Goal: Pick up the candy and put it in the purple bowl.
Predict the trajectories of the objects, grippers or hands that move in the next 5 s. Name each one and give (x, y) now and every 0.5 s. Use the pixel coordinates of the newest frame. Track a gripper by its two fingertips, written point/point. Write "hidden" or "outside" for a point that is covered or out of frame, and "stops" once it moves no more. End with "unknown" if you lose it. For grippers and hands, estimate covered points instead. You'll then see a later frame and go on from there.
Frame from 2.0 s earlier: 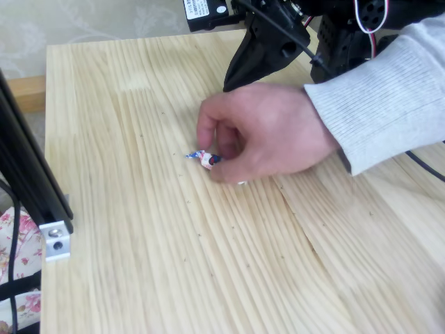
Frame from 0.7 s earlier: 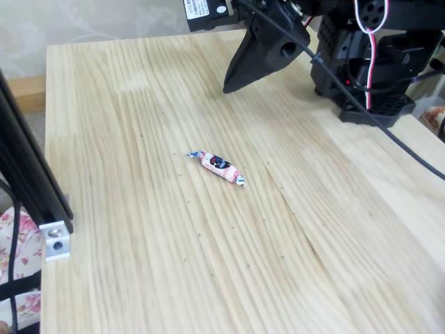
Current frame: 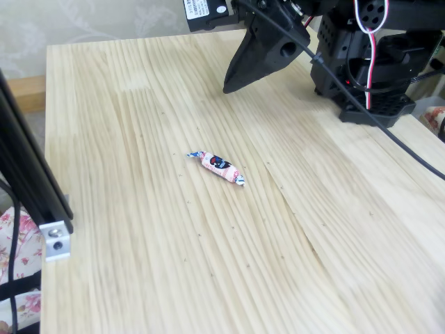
black robot gripper: (225, 93)/(225, 89) (216, 82)/(215, 77) (207, 71)/(206, 65) (198, 61)/(196, 54) (202, 86)/(208, 78) (206, 111)/(221, 103) (209, 136)/(233, 127) (207, 152)/(242, 133) (207, 166)/(241, 145) (207, 180)/(239, 158) (210, 173)/(238, 154)

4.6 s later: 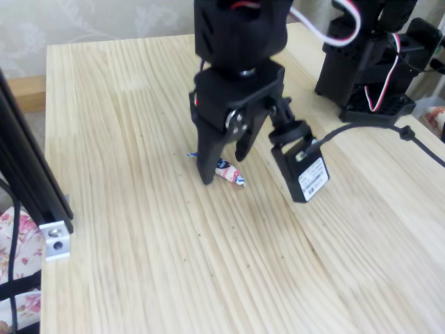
pink and blue wrapped candy: (218, 167) (222, 158) (225, 149) (248, 131) (350, 82) (432, 42) hidden hidden hidden hidden hidden
black robot gripper: (207, 183)/(239, 160) (210, 170)/(238, 153) (214, 158)/(237, 146) (216, 148)/(236, 141) outside outside outside outside outside outside outside

